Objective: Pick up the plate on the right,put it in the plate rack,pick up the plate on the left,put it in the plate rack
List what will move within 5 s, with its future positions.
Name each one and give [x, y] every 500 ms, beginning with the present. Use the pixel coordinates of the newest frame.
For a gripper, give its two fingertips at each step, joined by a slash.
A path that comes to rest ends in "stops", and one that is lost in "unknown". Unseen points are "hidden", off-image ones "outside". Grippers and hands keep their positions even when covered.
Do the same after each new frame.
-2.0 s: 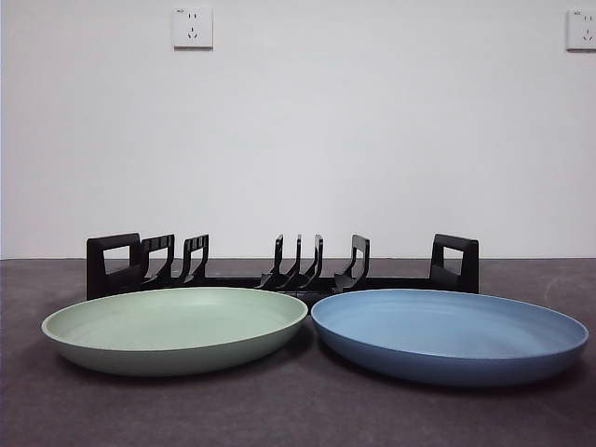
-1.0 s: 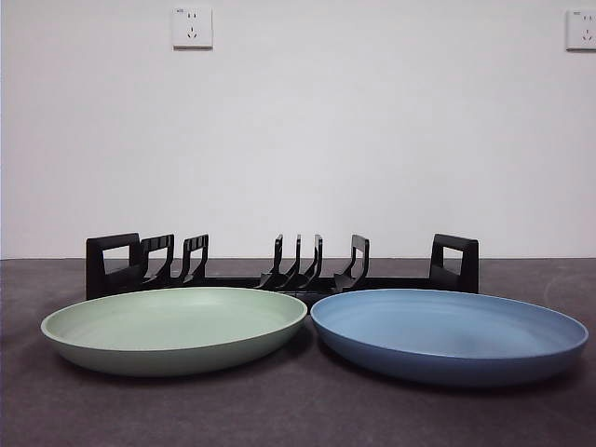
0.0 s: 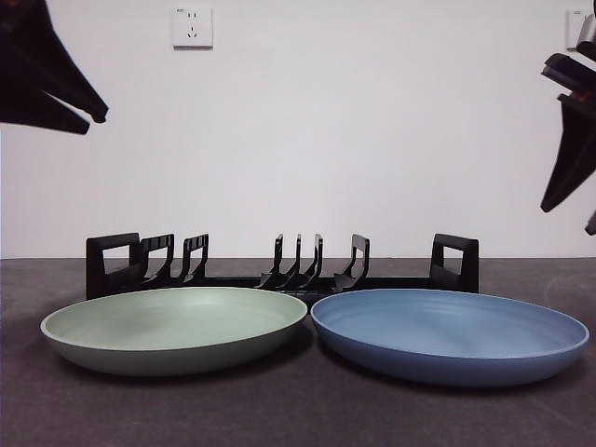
blue plate: [450, 335] [450, 335] [452, 337] [447, 261] [402, 205] [379, 198] [331, 210] [278, 133] [208, 76] [182, 118] [190, 153]
left gripper: [102, 120]/[86, 131] [174, 39]/[135, 70] [199, 61]/[160, 85] [246, 108]/[228, 119] [271, 137]/[254, 184] [279, 199]/[269, 233] [272, 229]/[268, 251] [274, 125]/[270, 137] [221, 46]/[217, 49] [188, 78]/[184, 78] [199, 113]/[194, 112]
right gripper: [544, 210]/[589, 233] [523, 289]/[577, 315] [544, 328]/[564, 335] [547, 253]/[558, 257] [506, 192]/[517, 197] [484, 178]/[495, 185] [448, 147]/[482, 171] [469, 49]/[510, 73] [484, 0]/[527, 22] [483, 0]/[526, 24] [480, 0]/[524, 28]

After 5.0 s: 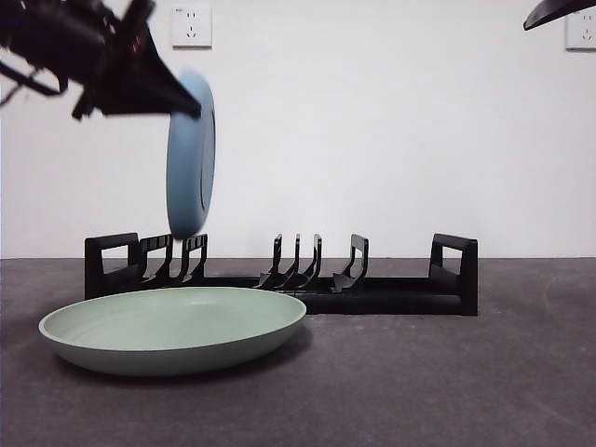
blue plate: [191, 155] [185, 196] [181, 209] stops
green plate: [174, 330] [174, 330] [174, 330] [174, 330] [174, 330] [174, 330] [160, 330] [216, 270] [310, 190] [329, 163] [367, 157]
left gripper: [199, 115]/[195, 114] [197, 163]/[192, 161] [199, 173]/[168, 191] [151, 12]/[123, 27] outside outside outside [228, 22]/[214, 37] [299, 181]/[290, 214] [331, 172]/[326, 191] [366, 160]/[359, 176]
right gripper: [480, 0]/[524, 28] [477, 0]/[524, 28] [458, 21]/[523, 57] [357, 127]/[426, 176] [288, 284]/[344, 308] [288, 308]/[321, 322] [278, 323]/[289, 324] [328, 249]/[339, 249] [412, 178]/[423, 182] [433, 134]/[448, 145] [440, 40]/[492, 86]

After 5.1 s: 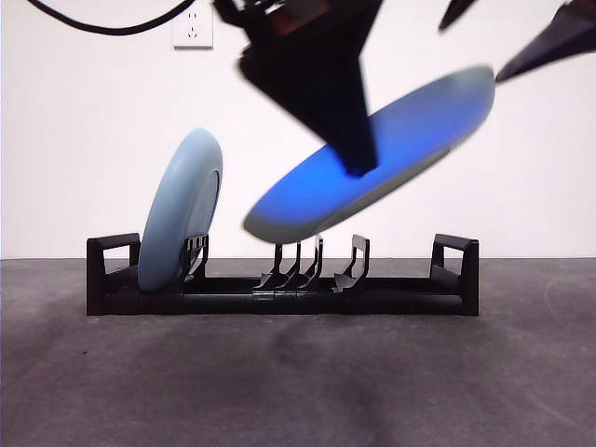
green plate: [372, 156] [382, 84] [333, 104] [336, 137] [339, 191] [351, 211] stops
left gripper: [371, 158]/[363, 174] [405, 40]/[400, 48] [349, 60]/[344, 59] [354, 93]/[348, 93] [358, 148]/[352, 148] [369, 179]/[350, 185] [370, 128]/[347, 141] outside outside outside outside

